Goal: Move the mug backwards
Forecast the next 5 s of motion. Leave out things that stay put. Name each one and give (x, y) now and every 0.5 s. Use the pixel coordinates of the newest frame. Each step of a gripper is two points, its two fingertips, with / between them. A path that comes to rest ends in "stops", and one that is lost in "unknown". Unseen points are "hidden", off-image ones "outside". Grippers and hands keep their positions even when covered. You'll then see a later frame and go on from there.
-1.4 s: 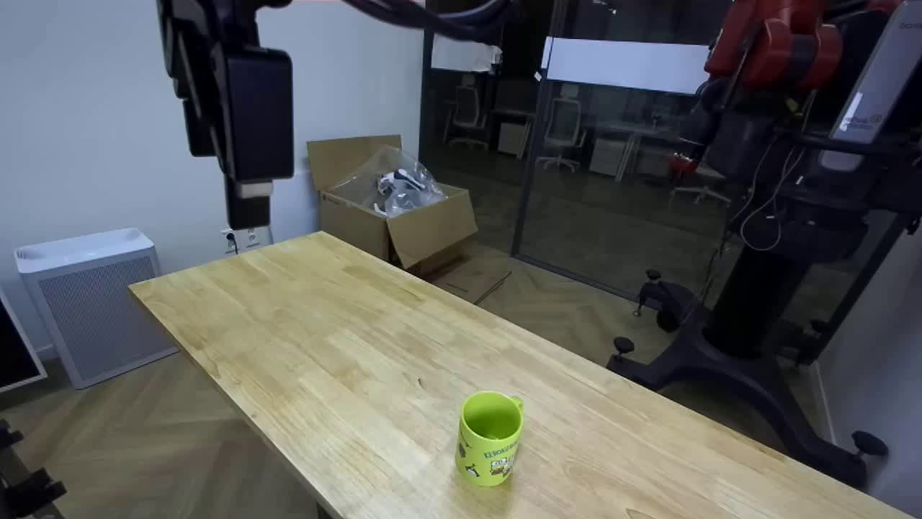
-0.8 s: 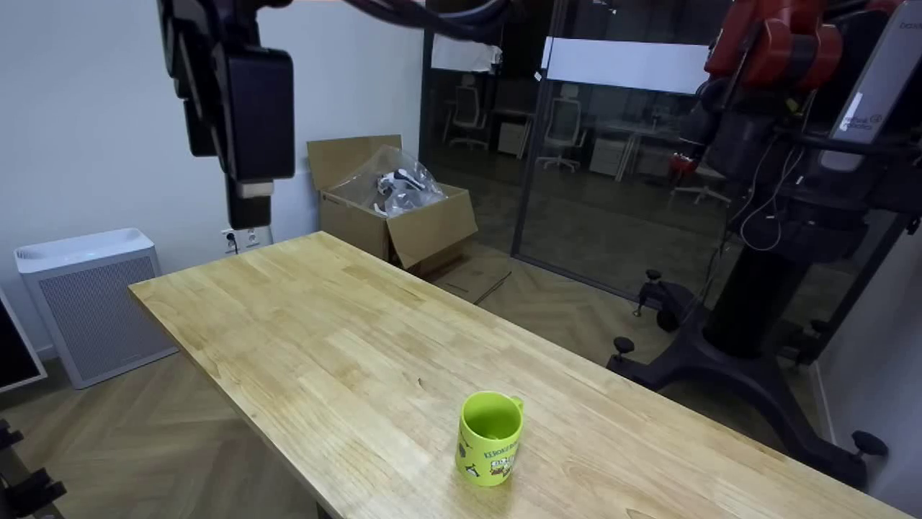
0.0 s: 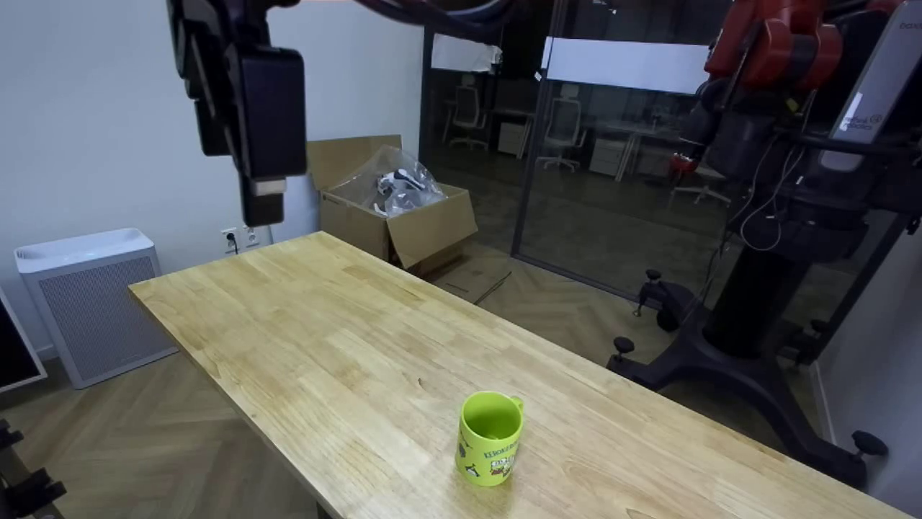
lime green printed mug: (490, 438) (490, 438) (490, 438) (490, 438) (490, 438) (490, 438) (490, 438) (490, 438) (489, 434) (489, 430) (479, 410)
gripper: (265, 218)/(223, 154) (447, 252)/(394, 205) (491, 330)/(436, 296) (494, 334)/(437, 300) (489, 358)/(432, 333) (484, 373)/(428, 352) (490, 393)/(435, 370) (502, 422)/(449, 396) (493, 423)/(462, 407) (476, 418)/(471, 415) (456, 400)/(450, 397)

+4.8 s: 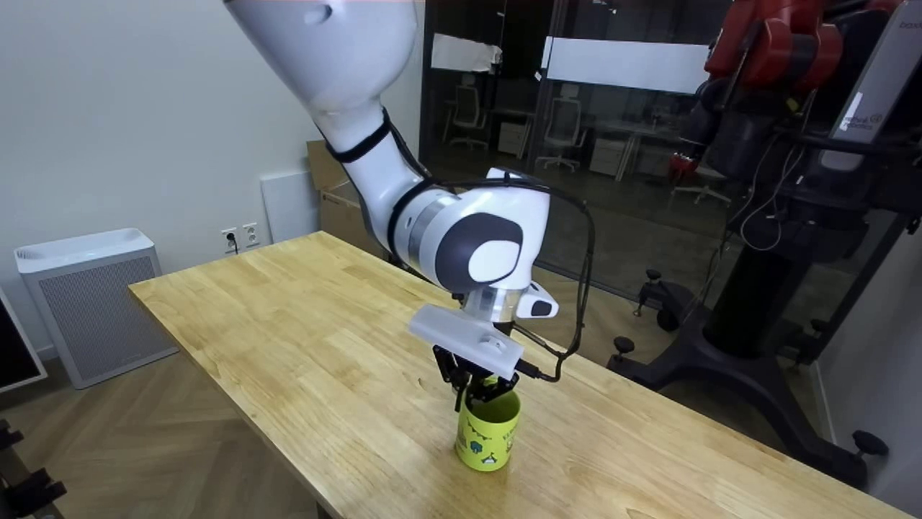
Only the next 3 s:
lime green printed mug: (488, 427) (466, 385) (453, 356) (450, 365) stops
gripper: (466, 412)/(461, 409) (445, 373)/(440, 371) (434, 340)/(429, 338) (432, 353)/(428, 350) (439, 355)/(433, 351) (454, 353)/(427, 338) (463, 343)/(424, 322)

